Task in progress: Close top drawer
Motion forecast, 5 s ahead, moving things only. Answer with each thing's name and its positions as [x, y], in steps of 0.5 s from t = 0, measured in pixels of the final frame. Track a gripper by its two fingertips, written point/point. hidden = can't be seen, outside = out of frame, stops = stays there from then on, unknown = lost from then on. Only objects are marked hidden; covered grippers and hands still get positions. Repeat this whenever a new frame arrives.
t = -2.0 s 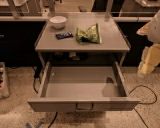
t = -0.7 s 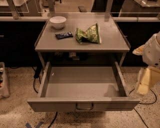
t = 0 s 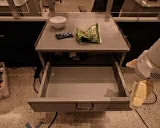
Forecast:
robot gripper with yellow fingers: [126, 65]/[133, 107] [126, 70]/[135, 114] [126, 79]/[136, 126] [122, 87]/[132, 127] [119, 92]/[129, 127] [119, 98]/[127, 127] [117, 105]/[120, 127] [115, 111]/[118, 127] [113, 117]/[115, 125] [111, 119]/[112, 123] [106, 114]/[107, 119]

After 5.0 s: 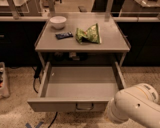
grey top drawer: [83, 86] [83, 84] [83, 81] [83, 80] [83, 78] [83, 77] [83, 74] [83, 74] [83, 74] [83, 73] [83, 71]
robot gripper with yellow fingers: [106, 114]/[107, 119] [103, 107]/[104, 111] [101, 100]/[102, 103] [100, 99]/[101, 102] [100, 95]/[101, 98] [101, 94]/[102, 96] [101, 89]/[102, 92] [101, 89]/[102, 92] [100, 89]/[101, 92] [100, 88]/[100, 91] [97, 86]/[97, 88]

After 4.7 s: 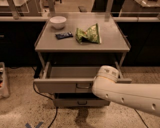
grey top drawer: [83, 72] [83, 70] [83, 68] stops
robot gripper with yellow fingers: [99, 88]/[100, 90] [95, 85]/[96, 88] [92, 82]/[92, 85] [94, 82]/[95, 85] [96, 82]/[97, 84] [99, 82]/[100, 84] [101, 81]/[102, 84] [103, 81]/[104, 83] [103, 81]/[104, 83] [103, 80]/[104, 83] [103, 80]/[104, 82]

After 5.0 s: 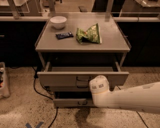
grey top drawer: [83, 67] [83, 64] [82, 61] stops
robot gripper with yellow fingers: [103, 80]/[104, 82] [101, 76]/[101, 78] [98, 73]/[99, 75] [98, 73]/[99, 75] [99, 72]/[99, 75] [100, 72]/[100, 75] [101, 73]/[101, 75] [102, 73]/[102, 75] [102, 73]/[101, 75] [101, 74]/[101, 76] [100, 74]/[100, 76]

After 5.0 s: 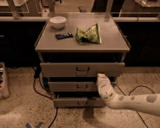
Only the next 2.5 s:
robot gripper with yellow fingers: [100, 74]/[100, 76] [100, 74]/[100, 76] [98, 73]/[99, 75] [97, 72]/[97, 74] [98, 71]/[98, 74] [99, 71]/[100, 73]

